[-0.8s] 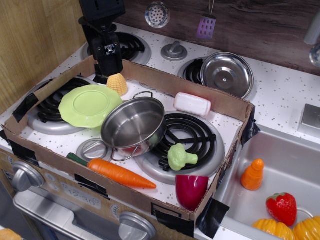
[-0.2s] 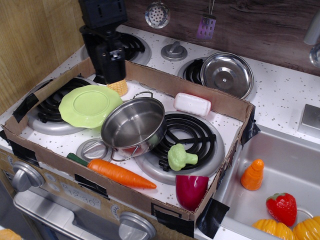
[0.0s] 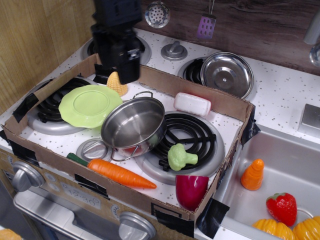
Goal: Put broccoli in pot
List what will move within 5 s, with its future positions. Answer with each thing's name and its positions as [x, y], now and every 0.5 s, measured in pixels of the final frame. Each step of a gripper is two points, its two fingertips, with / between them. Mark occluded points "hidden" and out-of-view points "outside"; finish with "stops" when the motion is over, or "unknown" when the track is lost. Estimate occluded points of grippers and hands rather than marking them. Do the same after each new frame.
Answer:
green toy broccoli: [181, 157] [181, 157] [181, 157] [181, 157] [181, 157] [181, 157] [180, 158] [180, 159] [185, 160] [171, 146] [151, 119]
black gripper: [109, 72]/[130, 83] [139, 91]/[177, 101] [161, 111]/[210, 118] [172, 133]/[220, 135] [171, 146]/[216, 146] [167, 156]/[211, 153] [163, 161]/[206, 157] [163, 164]/[203, 160] [168, 164]/[203, 160] [155, 148]/[190, 147] [135, 119]/[170, 123]

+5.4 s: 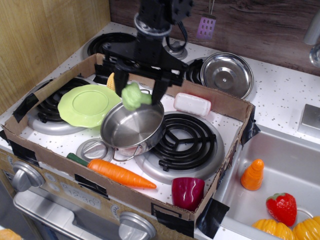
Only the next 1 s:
green toy broccoli: [134, 97] [120, 125] [123, 124]
black gripper: [119, 96]/[154, 104] [114, 101]/[153, 110] [115, 95]/[155, 106]

